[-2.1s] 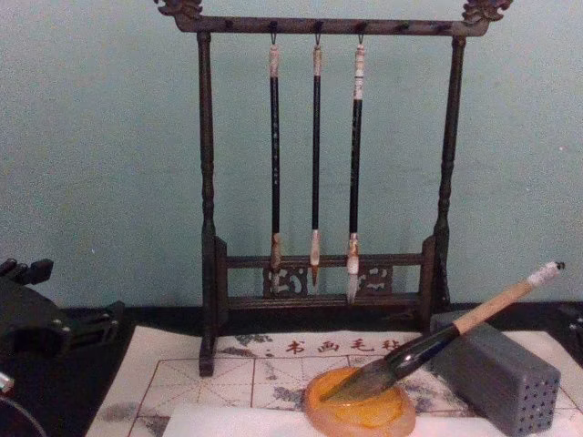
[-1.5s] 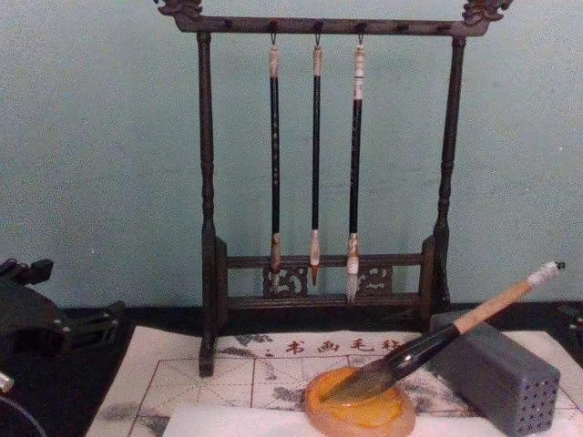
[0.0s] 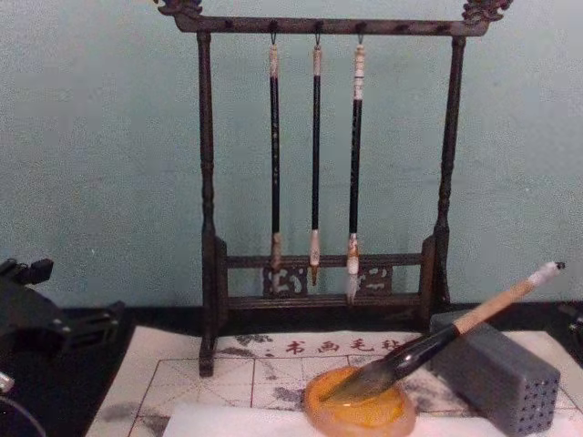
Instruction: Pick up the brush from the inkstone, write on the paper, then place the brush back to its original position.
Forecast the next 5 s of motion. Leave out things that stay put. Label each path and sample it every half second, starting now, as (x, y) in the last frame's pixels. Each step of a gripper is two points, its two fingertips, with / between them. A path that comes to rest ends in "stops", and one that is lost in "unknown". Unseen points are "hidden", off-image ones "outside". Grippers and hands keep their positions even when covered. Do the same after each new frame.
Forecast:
robot's right gripper: (566, 310)/outside (566, 310)/outside (559, 304)/outside (542, 287)/outside (530, 262)/(574, 307) (508, 257)/(545, 313) (490, 254)/(526, 309) (484, 253)/(519, 308) (485, 255)/(518, 306) (492, 266)/(510, 294) (500, 276)/(507, 286)

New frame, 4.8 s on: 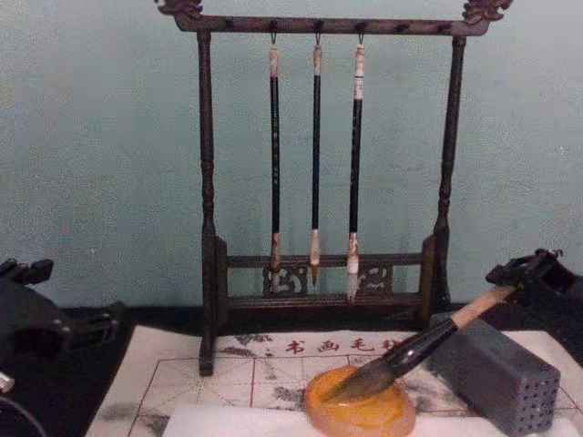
large calligraphy brush with wooden handle: (436, 334) (436, 334) (434, 327) (437, 317) (463, 319) (483, 319) (495, 317) (507, 316) (506, 312) (494, 299) (483, 300)
robot's right gripper: (499, 275)/(507, 287) (500, 276)/(507, 286) (496, 264)/(502, 275) (501, 248)/(508, 259) (528, 247)/(534, 258) (547, 253)/(554, 263) (560, 252)/(567, 262) (573, 248)/(581, 258) (572, 242)/(580, 253) (563, 227)/(571, 237) (550, 216)/(557, 226)

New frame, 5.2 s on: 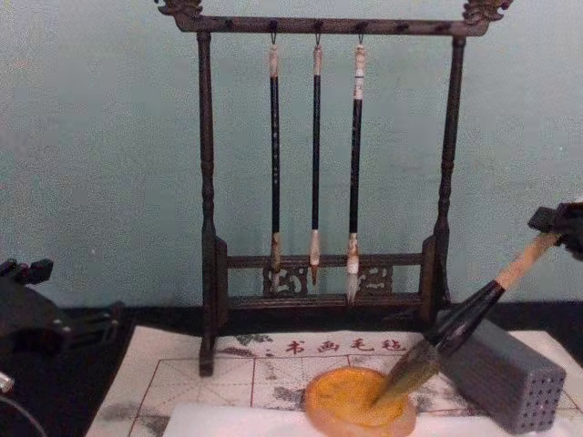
large calligraphy brush with wooden handle: (478, 304) (461, 322) (424, 337) (395, 349) (392, 356) (410, 354) (431, 340) (445, 308) (459, 257) (471, 259) (456, 280)
robot's right gripper: (542, 217)/(549, 227) (519, 231)/(527, 240) (467, 243)/(475, 252) (422, 261)/(431, 267) (419, 265)/(428, 271) (443, 258)/(453, 264) (464, 250)/(474, 256) (476, 216)/(485, 222) (516, 164)/(524, 173) (535, 181)/(542, 191) (517, 222)/(524, 233)

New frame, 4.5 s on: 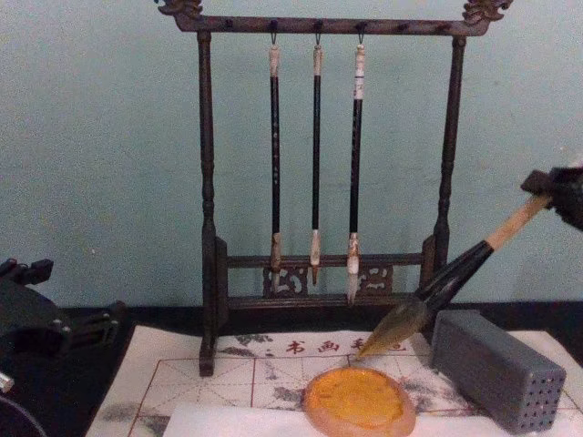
large calligraphy brush with wooden handle: (471, 259) (456, 280) (441, 300) (434, 313) (433, 321) (433, 324) (433, 325) (435, 329) (439, 336) stops
robot's right gripper: (535, 181)/(542, 191) (517, 222)/(524, 233) (504, 232)/(511, 243) (496, 245)/(502, 256) (493, 253)/(500, 264) (494, 259)/(501, 269) (494, 259)/(501, 269) (487, 250)/(503, 275) (480, 238)/(511, 287) (479, 236)/(513, 289) (486, 244)/(519, 298)

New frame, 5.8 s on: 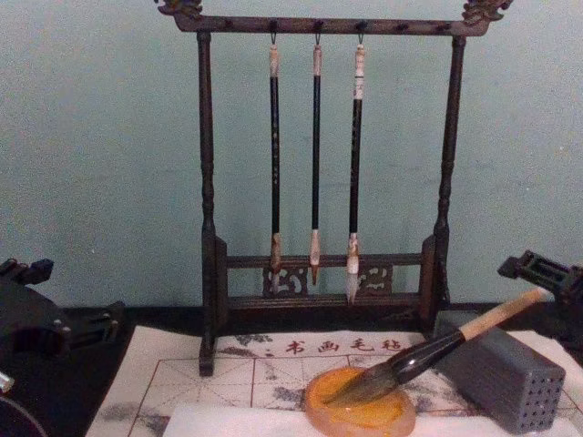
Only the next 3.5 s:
robot's right gripper: (511, 267)/(546, 322) (522, 273)/(565, 323) (496, 310)/(560, 322) (486, 332)/(557, 318) stops

